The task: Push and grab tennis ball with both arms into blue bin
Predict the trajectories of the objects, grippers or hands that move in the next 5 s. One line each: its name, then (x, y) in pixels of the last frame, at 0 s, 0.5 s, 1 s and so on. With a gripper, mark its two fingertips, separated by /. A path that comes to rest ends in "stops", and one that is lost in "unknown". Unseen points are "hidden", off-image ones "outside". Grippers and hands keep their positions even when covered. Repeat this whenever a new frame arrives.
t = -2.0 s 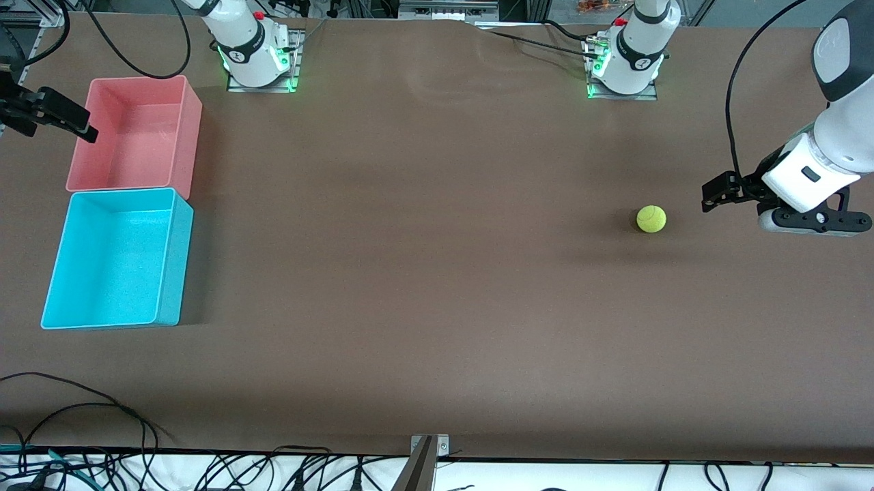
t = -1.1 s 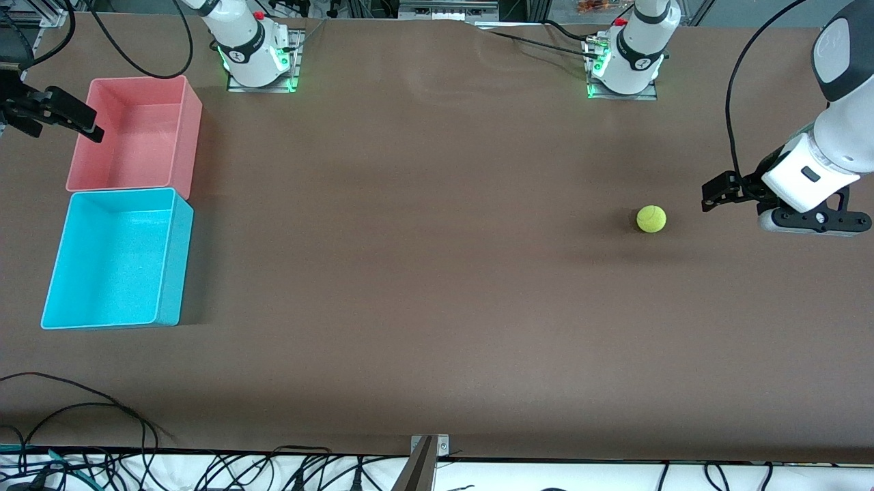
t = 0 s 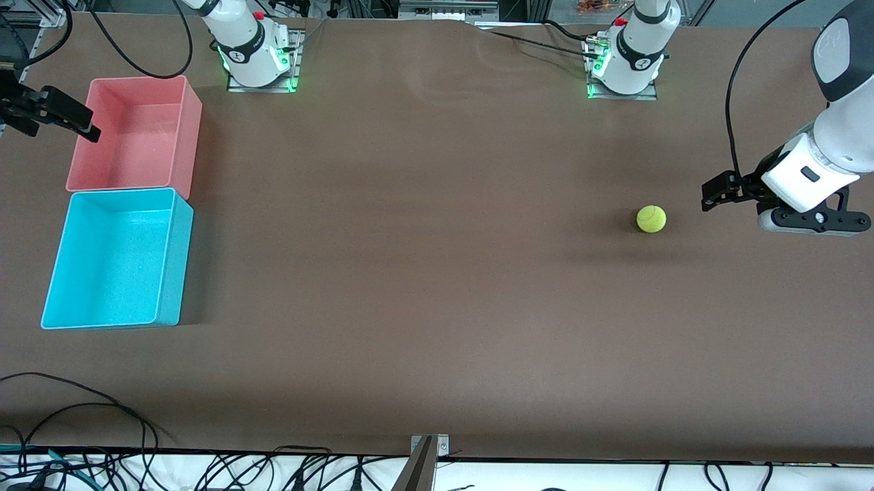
robot's left gripper: (705, 205)/(756, 208) (705, 204)/(755, 208) (705, 203)/(755, 206) (705, 202)/(755, 206) (705, 202)/(755, 206) (707, 201)/(744, 204) (725, 198)/(726, 198) (734, 201)/(735, 201) (730, 211)/(730, 211) (721, 214)/(721, 214) (715, 210)/(715, 210)
robot's right gripper: (38, 132)/(95, 137) (28, 124)/(85, 131) (10, 109)/(70, 116) (6, 108)/(66, 117) (6, 108)/(66, 117) (4, 108)/(64, 117) (4, 108)/(64, 117) (4, 108)/(64, 117) (5, 108)/(65, 117) (7, 109)/(67, 118) (12, 113)/(72, 122)

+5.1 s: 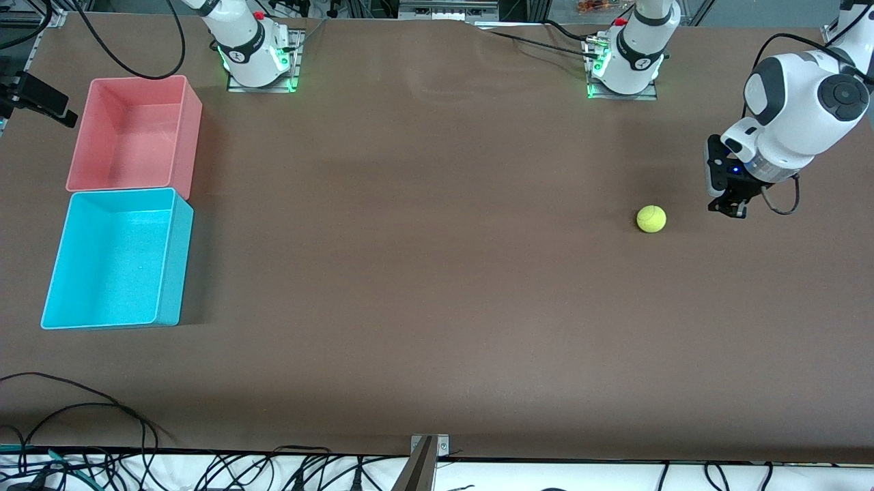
yellow tennis ball: (651, 218) (651, 218) (651, 218) (651, 218) (651, 218) (645, 219) (583, 222) (478, 227) (384, 229) (304, 228) (234, 226)
robot's left gripper: (713, 209)/(713, 209) (701, 207)/(701, 208) (697, 209)/(697, 210) (693, 218)/(694, 218) (691, 221)/(691, 222) (690, 219)/(690, 220) (596, 214)/(597, 214) (572, 210)/(572, 211) (643, 227)/(643, 227) (708, 238)/(709, 238) (729, 246)/(738, 254)
robot's right gripper: (13, 113)/(72, 122) (13, 113)/(73, 122) (13, 113)/(73, 122) (13, 113)/(73, 122) (14, 114)/(73, 122) (14, 114)/(73, 123) (14, 115)/(74, 123) (41, 125)/(99, 130) (91, 145)/(148, 146) (96, 153)/(152, 154) (112, 170)/(167, 170)

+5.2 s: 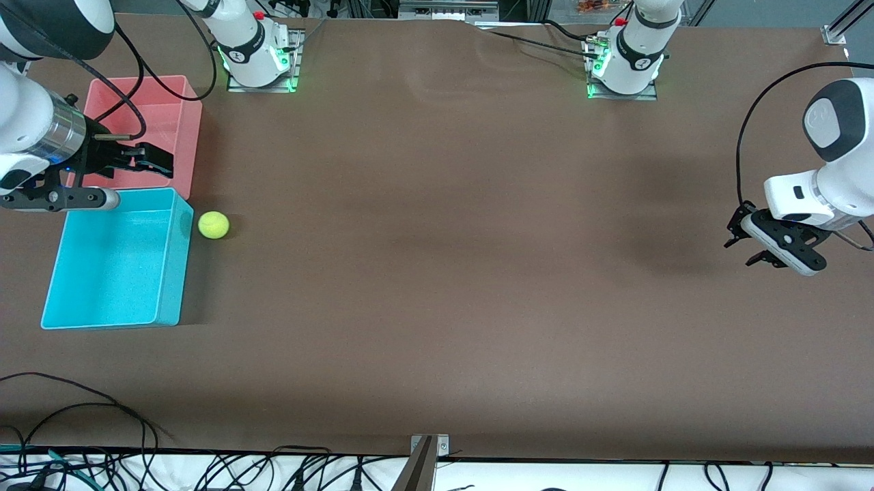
yellow tennis ball: (213, 225) (211, 219) (217, 215) (218, 215) (218, 215) (218, 215) (208, 217) (193, 218) (150, 215) (139, 214) (156, 219)
robot's left gripper: (729, 244)/(747, 260) (718, 240)/(760, 268) (688, 232)/(734, 249) (655, 216)/(705, 216) (716, 205)/(766, 196) (721, 204)/(772, 196) (716, 195)/(771, 193) (710, 188)/(767, 193) (717, 187)/(776, 193) (720, 182)/(779, 190) (715, 178)/(773, 187)
robot's right gripper: (114, 173)/(168, 172) (119, 182)/(173, 181) (154, 213)/(201, 213) (178, 217)/(220, 216) (189, 213)/(228, 213) (199, 213)/(235, 212) (204, 210)/(232, 210) (179, 212)/(206, 213) (122, 207)/(150, 205) (135, 213)/(155, 204) (149, 218)/(165, 207)

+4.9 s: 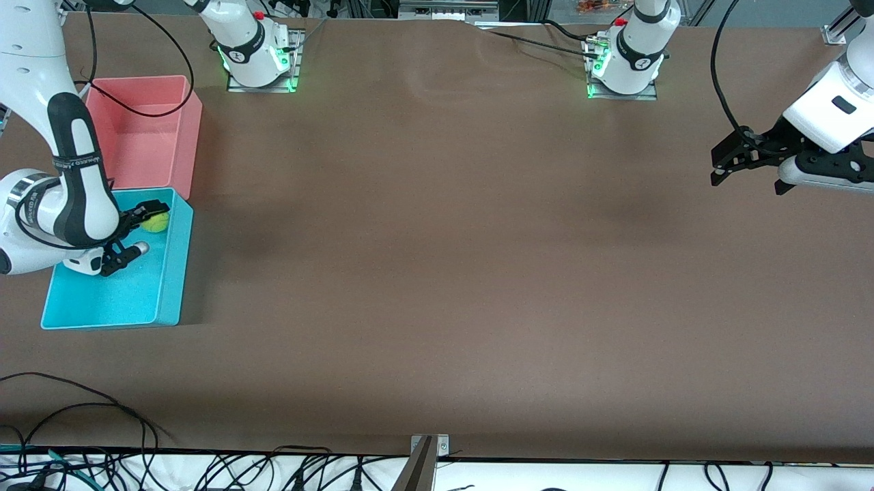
robot's right gripper: (149, 218)/(165, 207) (139, 223)/(163, 207) (124, 224)/(150, 208) (87, 218)/(123, 206) (57, 213)/(103, 210) (29, 203)/(81, 206) (48, 186)/(99, 189) (92, 187)/(140, 190) (95, 171)/(146, 175) (71, 159)/(124, 163) (74, 159)/(126, 163)

